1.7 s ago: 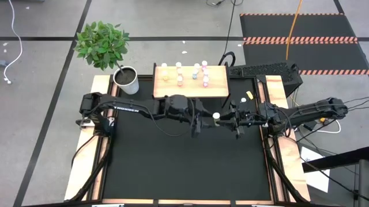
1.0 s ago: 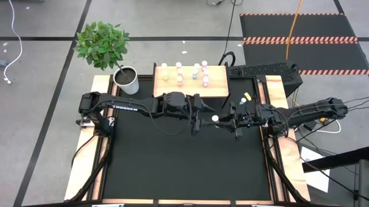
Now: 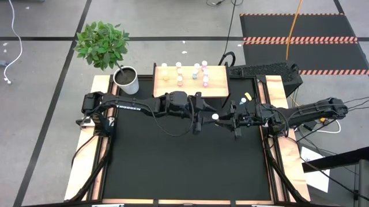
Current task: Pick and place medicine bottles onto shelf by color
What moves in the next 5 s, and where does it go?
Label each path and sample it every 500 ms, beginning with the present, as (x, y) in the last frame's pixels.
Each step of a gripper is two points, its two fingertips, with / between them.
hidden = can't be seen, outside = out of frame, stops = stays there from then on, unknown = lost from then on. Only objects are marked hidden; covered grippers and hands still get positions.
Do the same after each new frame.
yellow bottle with white cap: (216, 119) (216, 118) (215, 116) (203, 102) (174, 84) (165, 84) stops
left gripper: (217, 110)/(216, 121) (217, 113)/(216, 120) (216, 111)/(216, 116) (203, 96)/(204, 102) (175, 79)/(178, 85) (164, 79)/(168, 83) (162, 78)/(166, 82) (160, 76)/(166, 82) (157, 75)/(165, 83) (153, 75)/(164, 85) (163, 89)/(172, 100)
right gripper: (214, 118)/(214, 123) (214, 118)/(214, 122) (214, 116)/(214, 122) (217, 111)/(217, 120) (220, 108)/(219, 117) (220, 108)/(219, 116) (220, 107)/(219, 115) (221, 108)/(220, 116) (223, 109)/(221, 116) (230, 108)/(227, 115) (236, 103)/(234, 110)

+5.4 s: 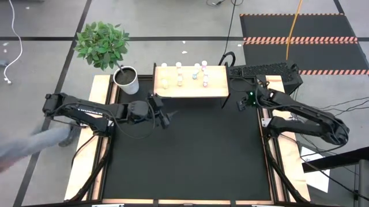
blue bottle with white cap: hidden (242, 101) (236, 105) (229, 109) (227, 109) (228, 109) (227, 109) (225, 113) (223, 116) (219, 118) (211, 118)
left gripper: (171, 99)/(178, 112) (171, 100)/(178, 113) (170, 100)/(178, 113) (175, 112)/(178, 129) (176, 115)/(179, 132) (176, 114)/(179, 131) (177, 113)/(181, 131) (182, 114)/(185, 131) (186, 115)/(190, 131) (192, 115)/(195, 130) (206, 111)/(206, 126)
right gripper: (240, 99)/(239, 106) (241, 101)/(240, 106) (236, 104)/(235, 109) (231, 108)/(228, 112) (230, 109)/(227, 113) (230, 109)/(228, 113) (230, 109)/(227, 113) (227, 113)/(225, 117) (225, 116)/(224, 120) (221, 119)/(220, 123) (213, 119)/(212, 123)

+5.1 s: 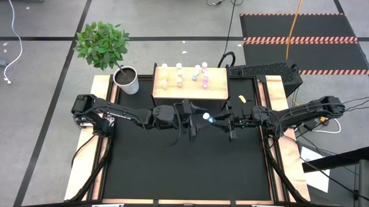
blue bottle with white cap: (209, 118) (209, 117) (209, 116) (204, 100) (198, 88) (195, 82) hidden hidden hidden hidden hidden
left gripper: (208, 110)/(208, 125) (208, 112)/(208, 120) (208, 112)/(208, 118) (200, 96)/(202, 101) (196, 84)/(198, 89) (194, 79)/(197, 83) (194, 80)/(197, 84) (194, 80)/(197, 84) (194, 79)/(197, 84) (192, 78)/(196, 84) (190, 77)/(196, 83)

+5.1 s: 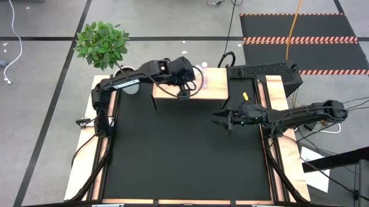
left gripper: (189, 76)/(195, 83) (164, 76)/(169, 82) (151, 94)/(150, 98) (142, 110)/(142, 111) (141, 114)/(141, 115) (144, 119)/(144, 120) stops
right gripper: (212, 114)/(212, 121) (220, 105)/(219, 114) (236, 104)/(235, 106) (244, 106)/(244, 108) (234, 118)/(234, 120) stops

